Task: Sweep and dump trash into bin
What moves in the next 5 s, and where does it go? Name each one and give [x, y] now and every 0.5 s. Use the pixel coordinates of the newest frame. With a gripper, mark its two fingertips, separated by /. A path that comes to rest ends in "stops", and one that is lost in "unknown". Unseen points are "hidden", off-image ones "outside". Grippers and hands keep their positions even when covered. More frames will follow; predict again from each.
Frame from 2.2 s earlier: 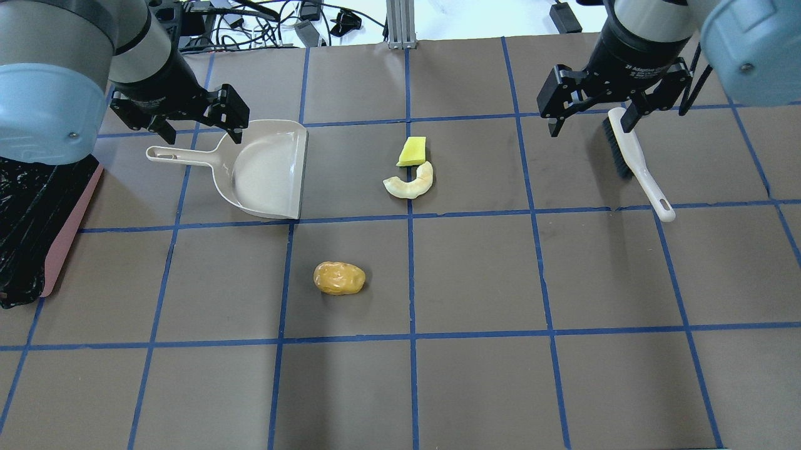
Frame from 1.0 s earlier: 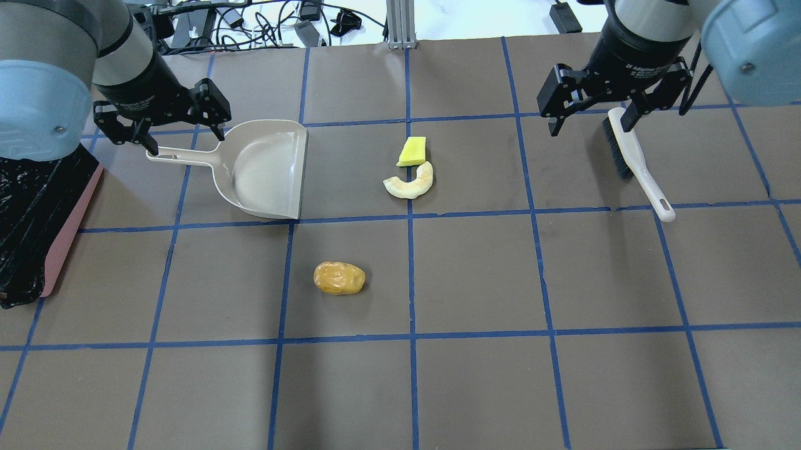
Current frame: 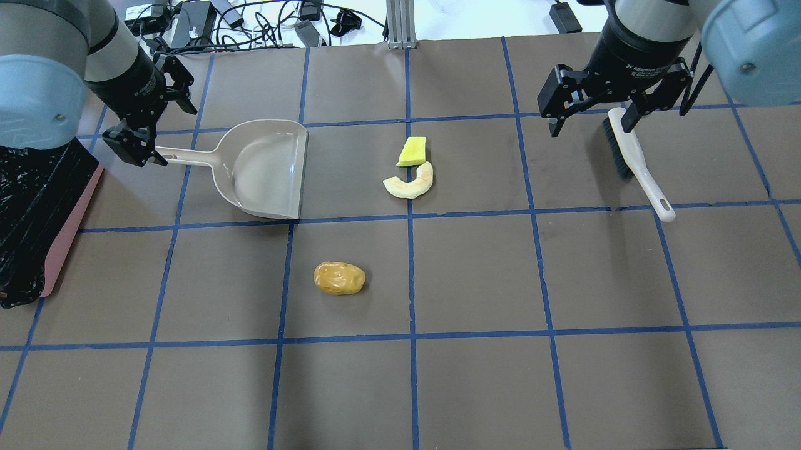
beige dustpan: [252, 166] [252, 166] [252, 166] [252, 166] [252, 166] [252, 166] [252, 166] [252, 166] [252, 168] [255, 169] [265, 152]
robot's left gripper: [164, 163]/[192, 116] [159, 155]/[176, 110] [131, 147]/[147, 109] [143, 156]/[157, 122] [149, 158]/[162, 125] [160, 163]/[172, 132] [171, 163]/[182, 135] [170, 169]/[181, 141] [167, 174]/[178, 150] [178, 169]/[182, 157] [180, 160]/[183, 148]
robot's right gripper: [554, 132]/[620, 129] [555, 138]/[619, 134] [570, 142]/[632, 137] [587, 150]/[647, 144] [610, 146]/[665, 140] [617, 149]/[668, 142] [634, 175]/[684, 168] [630, 202]/[679, 196] [628, 196]/[676, 191] [628, 193]/[671, 188] [634, 197]/[662, 194]

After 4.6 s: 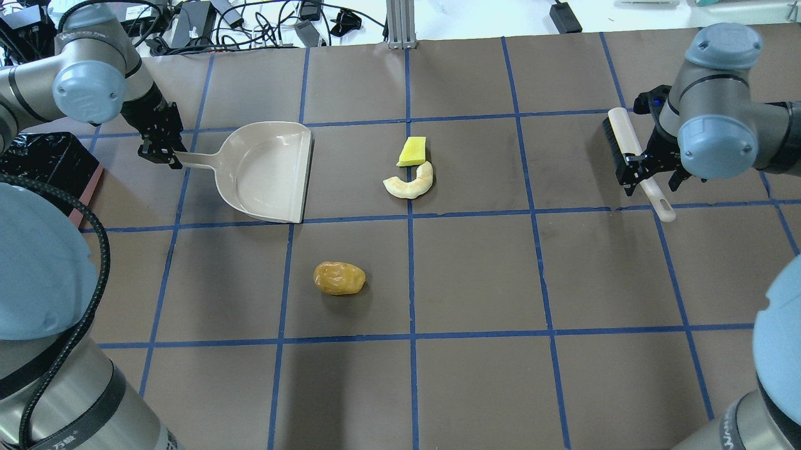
beige dustpan: [255, 169] [266, 149] [282, 138] [299, 149] [308, 159] [315, 162] [319, 165] [324, 165] [327, 162] [329, 159] [338, 161]
white hand brush with dark bristles: [633, 157] [633, 157] [633, 157] [633, 157] [633, 158] [635, 159] [638, 152] [587, 141] [532, 149] [483, 163] [448, 183]
robot's left gripper: [178, 168]/[183, 157] [181, 159]/[184, 147] [204, 149]/[205, 137] [220, 155]/[222, 144] [227, 158]/[230, 146] [237, 158]/[240, 147] [240, 160]/[244, 148] [247, 159]/[250, 147] [248, 156]/[250, 144] [254, 153]/[256, 142] [264, 154]/[266, 142]
robot's right gripper: [629, 193]/[671, 188] [634, 198]/[662, 196] [635, 202]/[663, 199] [636, 201]/[662, 199] [640, 198]/[658, 197] [642, 199]/[656, 198] [645, 192]/[659, 191] [596, 180]/[610, 179] [524, 182]/[537, 182] [479, 205]/[492, 205] [445, 225]/[458, 225]

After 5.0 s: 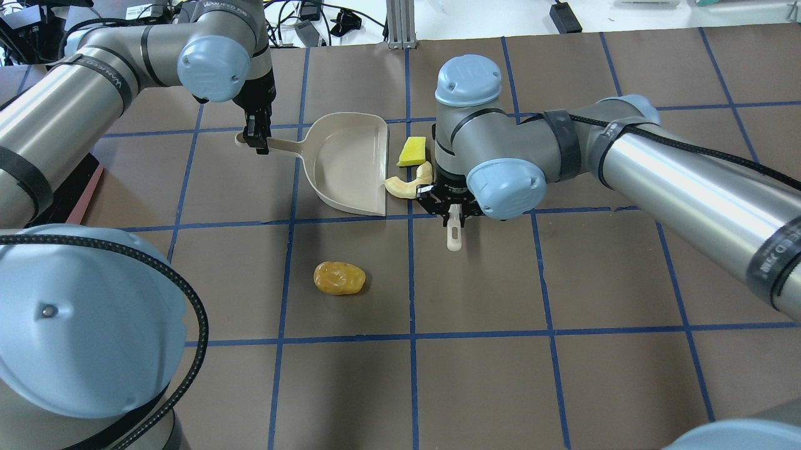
beige dustpan: [338, 161] [342, 160] [351, 157] [366, 151] [380, 148] [382, 143] [370, 137] [348, 136] [311, 144] [274, 153] [250, 201]
white hand brush with dark bristles: [449, 183] [428, 194] [407, 203] [389, 205] [387, 197] [401, 185] [418, 181] [426, 191] [417, 227] [408, 262] [405, 295]
yellow sponge wedge: [413, 151] [400, 149] [392, 148] hidden hidden hidden hidden [345, 127] [309, 135] [274, 143] [250, 191]
pale curved bread piece: [411, 184] [399, 185] [386, 184] [373, 179] hidden hidden hidden [352, 157] [315, 165] [278, 174] [251, 222]
robot's left gripper: [264, 154]/[266, 142] [267, 154]/[269, 143] [276, 153]/[278, 141] [292, 148]/[293, 136] [307, 147]/[309, 135] [315, 146]/[317, 134] [308, 142]/[310, 130] [274, 137]/[275, 125] [243, 135]/[245, 122] [194, 150]/[198, 138] [164, 201]/[170, 189]
robot's right gripper: [446, 224]/[459, 225] [423, 239]/[436, 240] [401, 241]/[414, 242] [379, 245]/[392, 246] [377, 237]/[390, 238] [397, 221]/[410, 222] [419, 213]/[434, 214] [422, 233]/[438, 234] [414, 272]/[430, 273] [395, 300]/[411, 301] [393, 339]/[409, 341]

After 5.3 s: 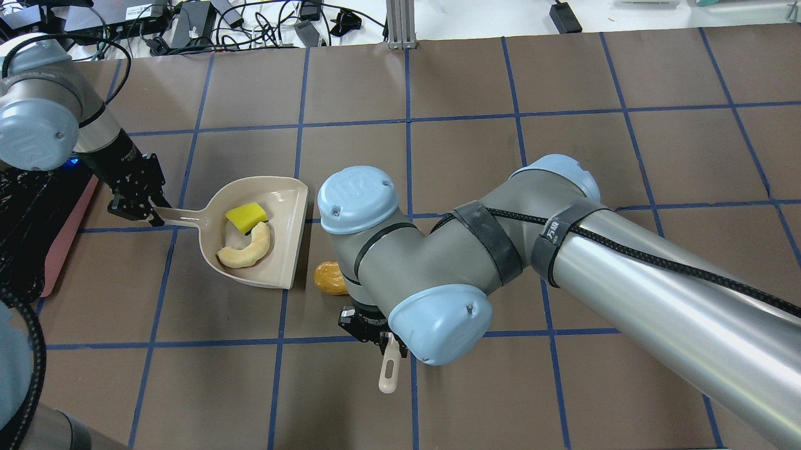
beige dustpan: [245, 230] [244, 248] [245, 252] [254, 257] [271, 257] [293, 257] [307, 253] [312, 253] [304, 237] [272, 211] [220, 198]
white hand brush with dark bristles: [402, 310] [390, 311] [375, 318] [367, 321] [339, 326] [298, 324] [301, 320] [326, 309] [348, 287] [391, 249] [473, 204]
yellow sponge wedge: [245, 217] [244, 234] [243, 239] [252, 245] [265, 244] [291, 234] [305, 229] [310, 229] hidden [278, 187] [225, 175]
pale curved bread piece: [247, 249] [247, 269] [248, 274] [259, 280] hidden hidden [318, 252] hidden hidden [276, 223] [223, 212]
orange-brown potato: [339, 278] [339, 278] hidden hidden [320, 270] [295, 254] [294, 247] hidden hidden [252, 203] [197, 192]
robot's left gripper: [161, 226]/[167, 214] [155, 250]/[161, 236] [157, 258]/[161, 243] [168, 265]/[171, 250] [185, 266]/[187, 251] [208, 264]/[211, 249] [225, 255]/[228, 240] [227, 253]/[231, 238] [224, 236]/[228, 222] [189, 212]/[193, 198] [135, 198]/[141, 183]
robot's right gripper: [387, 352]/[403, 353] [376, 355]/[392, 357] [361, 363]/[376, 365] [352, 368]/[367, 371] [326, 373]/[340, 375] [280, 367]/[294, 371] [278, 365]/[293, 369] [303, 354]/[318, 356] [325, 336]/[341, 338] [381, 296]/[398, 296] [452, 245]/[468, 245]

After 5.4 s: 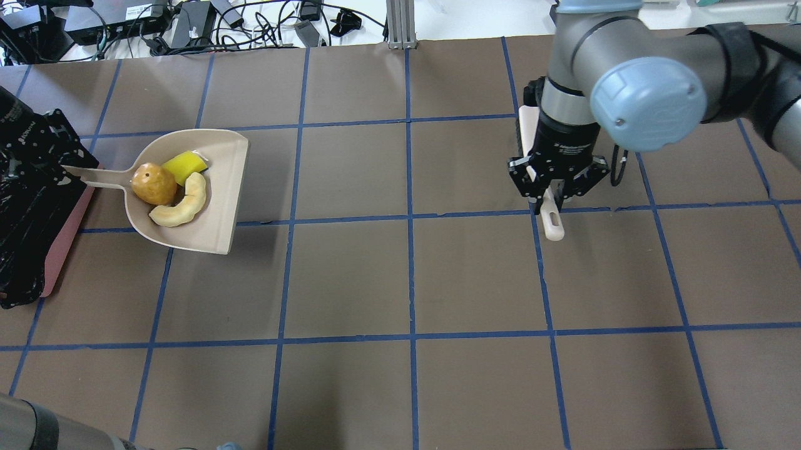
beige dustpan: [179, 189] [107, 188] [54, 190] [17, 193] [0, 190] [0, 191] [0, 191] hidden hidden hidden hidden
white hand brush with dark bristles: [537, 167] [587, 155] [609, 147] [630, 146] [635, 149] stops
yellow sponge wedge: [184, 166] [114, 167] [60, 170] [17, 170] [1, 167] hidden hidden hidden hidden hidden hidden
pale curved bread piece: [182, 204] [111, 205] [56, 207] [13, 208] [0, 204] hidden hidden hidden hidden hidden hidden
orange-brown potato: [154, 184] [81, 186] [26, 189] [0, 191] hidden hidden hidden hidden hidden hidden hidden
robot's left gripper: [85, 188]/[92, 173] [1, 189]/[10, 174] outside outside outside outside outside outside outside outside outside
robot's right gripper: [535, 213]/[551, 212] [606, 197]/[622, 196] [606, 189]/[621, 188] [639, 185]/[653, 183] [644, 189]/[658, 187] stops

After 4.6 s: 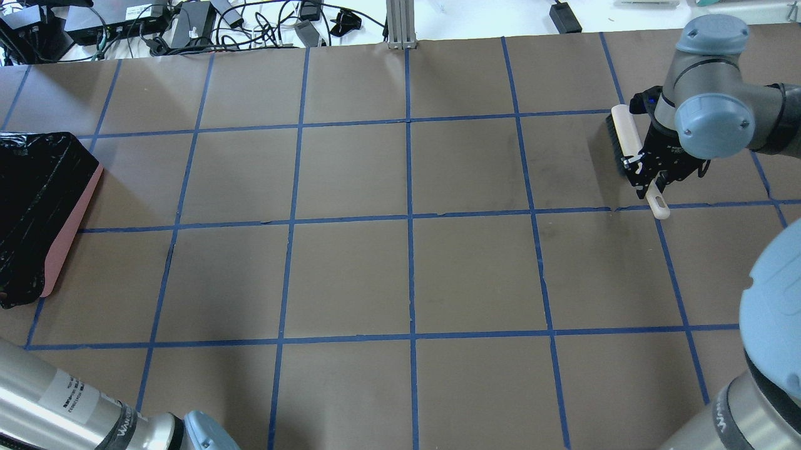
beige dustpan: hidden hidden hidden hidden hidden hidden [0, 169] [37, 165] [136, 154] [192, 157] [222, 150]
robot's left gripper: outside outside outside outside outside outside outside outside [50, 106]/[63, 94] [119, 122]/[130, 110] [147, 133]/[153, 121]
robot's right gripper: [641, 196]/[655, 195] [640, 192]/[655, 191] [637, 192]/[657, 190] [632, 188]/[663, 185] [634, 167]/[680, 162] [646, 147]/[702, 140] [631, 144]/[690, 136] [596, 155]/[657, 149] [582, 159]/[645, 153] [577, 163]/[640, 157] [574, 164]/[637, 157]

